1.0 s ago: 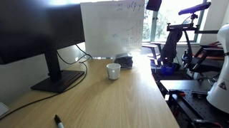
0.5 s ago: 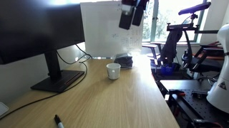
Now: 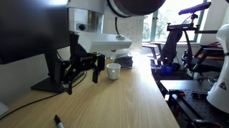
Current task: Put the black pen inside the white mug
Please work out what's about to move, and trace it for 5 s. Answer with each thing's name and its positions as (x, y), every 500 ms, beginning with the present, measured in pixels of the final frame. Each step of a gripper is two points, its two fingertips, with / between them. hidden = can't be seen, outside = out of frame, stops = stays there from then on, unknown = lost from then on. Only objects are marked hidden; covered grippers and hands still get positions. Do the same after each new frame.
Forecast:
black-capped marker pen: (61, 127) (61, 127) (60, 127) (59, 127) (60, 120) (69, 92) (85, 68) (109, 57) hidden hidden hidden
gripper: (94, 82)/(70, 92) (76, 107)/(47, 123) (71, 111)/(45, 125) (63, 118)/(48, 126) (57, 122)/(53, 125) (56, 92)/(52, 94) (85, 62)/(82, 63) (111, 50)/(108, 50) (122, 42)/(119, 42) (119, 48)/(117, 47) (114, 55)/(111, 55)

